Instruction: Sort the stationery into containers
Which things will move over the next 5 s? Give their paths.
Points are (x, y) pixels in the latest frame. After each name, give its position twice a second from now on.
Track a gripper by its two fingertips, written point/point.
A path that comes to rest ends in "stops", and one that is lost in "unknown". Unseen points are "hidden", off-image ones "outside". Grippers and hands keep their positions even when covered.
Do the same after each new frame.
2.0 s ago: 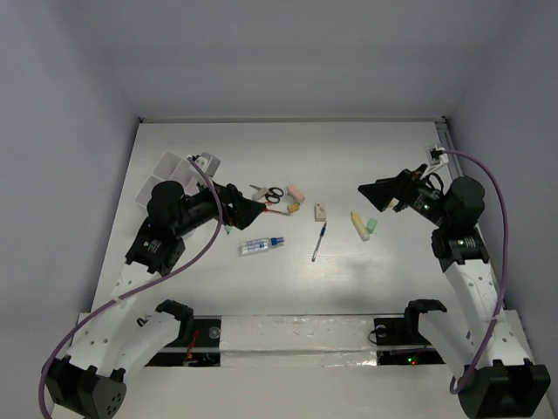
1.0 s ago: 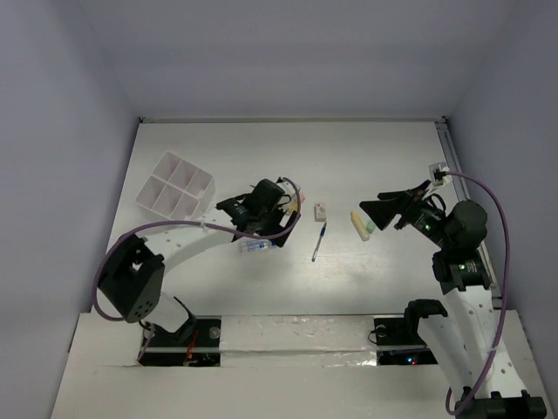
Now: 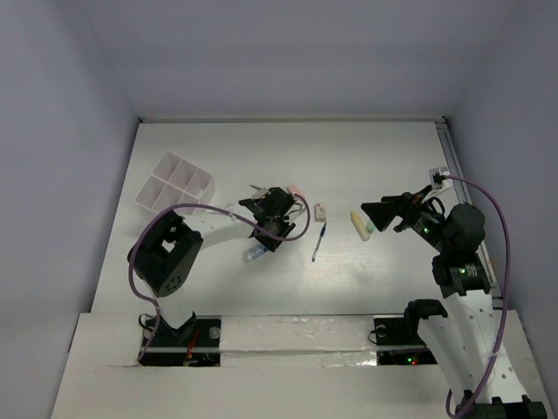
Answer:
clear bottle with blue cap: (262, 249) (255, 206) hidden hidden hidden hidden hidden hidden hidden hidden hidden
robot's left gripper: (269, 241)/(274, 246) (264, 185)/(272, 189) (178, 115)/(187, 112) (149, 128)/(158, 124) (153, 135)/(161, 132) (156, 142)/(164, 138) (156, 148)/(166, 144) (142, 137)/(168, 125) (164, 119)/(193, 112) (207, 192)/(232, 196) (206, 197)/(236, 208)
robot's right gripper: (362, 204)/(380, 198) (360, 202)/(377, 198) (337, 215)/(353, 209) (333, 217)/(348, 210) (332, 218)/(347, 209) (332, 218)/(346, 209) (332, 218)/(347, 209) (332, 218)/(347, 208) (329, 216)/(342, 211) (307, 188)/(322, 184) (289, 199)/(304, 192)

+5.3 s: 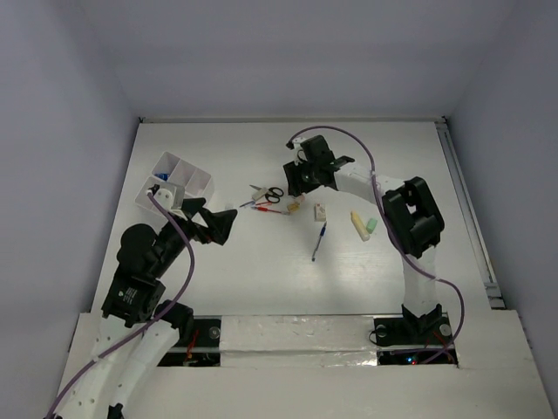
pink mini stapler: (296, 193) (253, 179) (210, 165) (190, 161) (185, 165) (181, 172) (182, 174) (182, 175) hidden hidden (187, 182)
robot's left gripper: (206, 198)/(236, 209) (202, 198)/(233, 208) (192, 199)/(225, 204) (190, 199)/(223, 203) (192, 200)/(225, 204) (192, 200)/(225, 205) (192, 200)/(225, 205) (191, 201)/(224, 205) (190, 201)/(223, 204) (204, 181)/(235, 184) (293, 220)/(321, 223)
robot's right gripper: (289, 193)/(300, 188) (293, 189)/(298, 186) (222, 151)/(227, 149) (188, 160)/(193, 159) (185, 165)/(191, 165) (183, 168)/(188, 168) (183, 170)/(188, 171) (180, 174)/(191, 177) (178, 177)/(192, 177) (262, 158)/(275, 159) (356, 195)/(371, 198)

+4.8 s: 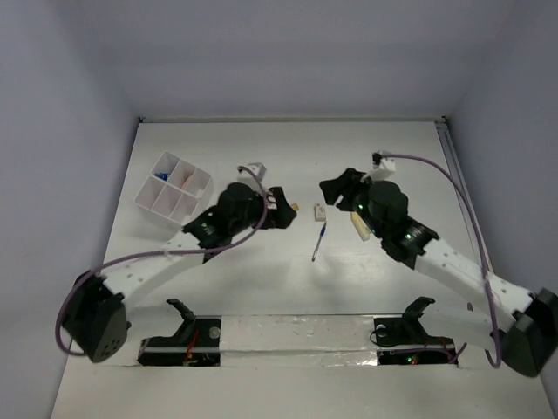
robot's left gripper: (269, 211)/(296, 213) (311, 206)/(339, 208) (313, 207)/(331, 210) (319, 208)/(325, 210) (246, 152)/(254, 152) (193, 176)/(201, 176) (185, 173)/(193, 174) (177, 170)/(184, 171) (173, 170)/(180, 171) stops
robot's right gripper: (323, 181)/(338, 183) (373, 200)/(388, 203) (369, 208)/(383, 209) (368, 207)/(382, 208) (357, 211)/(371, 211) stops

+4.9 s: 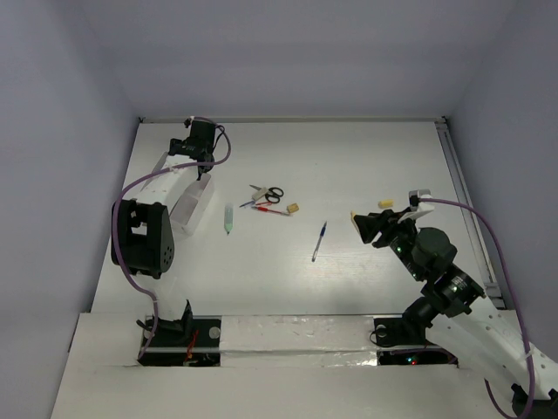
black-handled scissors: (269, 192) (269, 192) (269, 192) (269, 192) (269, 192) (268, 192) (268, 192) (270, 191) (277, 188) (281, 190) (275, 208)
grey-white eraser: (260, 194) (260, 194) (260, 194) (260, 194) (260, 194) (260, 194) (260, 194) (263, 195) (269, 199) (275, 202) (275, 202)
robot's left gripper: (169, 172)/(181, 174) (171, 172)/(183, 174) (175, 170)/(188, 171) (207, 147)/(234, 148) (216, 187)/(247, 190) (213, 183)/(243, 191) (220, 187)/(250, 196) (220, 187)/(250, 197) (219, 186)/(250, 195) (216, 185)/(245, 189) (249, 189)/(271, 195)
robot's right gripper: (355, 214)/(368, 213) (355, 214)/(368, 213) (353, 215)/(366, 213) (329, 228)/(341, 224) (294, 206)/(301, 204) (272, 200)/(280, 198) (277, 197)/(284, 196) (282, 196)/(283, 196) (294, 192)/(295, 192) (299, 183)/(299, 182) (290, 197)/(290, 197)

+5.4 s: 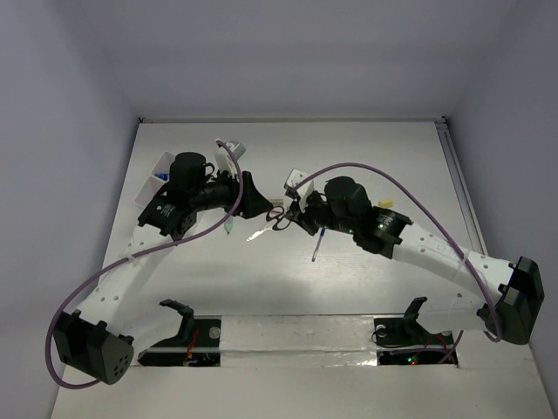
black-handled scissors: (270, 223) (269, 231) (268, 233) (266, 230) (260, 210) (242, 187) (217, 174) (196, 163) (218, 173) (236, 187) (245, 199)
robot's left gripper: (260, 199)/(271, 205) (266, 211)/(275, 215) (273, 216)/(274, 217) (273, 218)/(276, 219) (273, 215)/(274, 215) (233, 170)/(234, 170) (182, 165)/(183, 164) (176, 151)/(178, 150) (212, 142)/(213, 142) (233, 170)/(234, 171) (241, 179)/(243, 181)
robot's right gripper: (284, 215)/(284, 215) (280, 223)/(280, 223) (279, 225)/(279, 225) (280, 223)/(280, 223) (280, 221)/(280, 221) (293, 221)/(308, 206) (297, 224)/(312, 211) (294, 224)/(306, 213) (269, 201)/(277, 185) (247, 188)/(248, 173) (249, 187)/(249, 187)

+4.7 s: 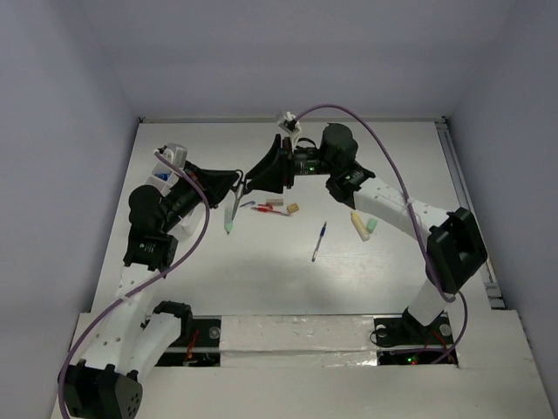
black-handled scissors: (239, 191) (250, 205) (266, 223) (266, 228) (264, 230) (242, 193) (192, 155) hidden (192, 173) (194, 174) (195, 178)
robot's left gripper: (236, 172)/(237, 172) (242, 182)/(248, 186) (247, 203)/(255, 209) (260, 218)/(264, 222) (263, 221)/(264, 222) (242, 188)/(243, 188) (192, 144)/(194, 144) (191, 156)/(193, 156) (193, 164)/(195, 164) (188, 172)/(202, 172) (195, 146)/(216, 147)
robot's right gripper: (247, 186)/(246, 177) (252, 193)/(252, 193) (268, 213)/(268, 213) (264, 218)/(264, 218) (264, 220)/(264, 219) (279, 224)/(280, 207) (297, 223)/(305, 207) (300, 219)/(309, 203) (303, 212)/(314, 197) stops

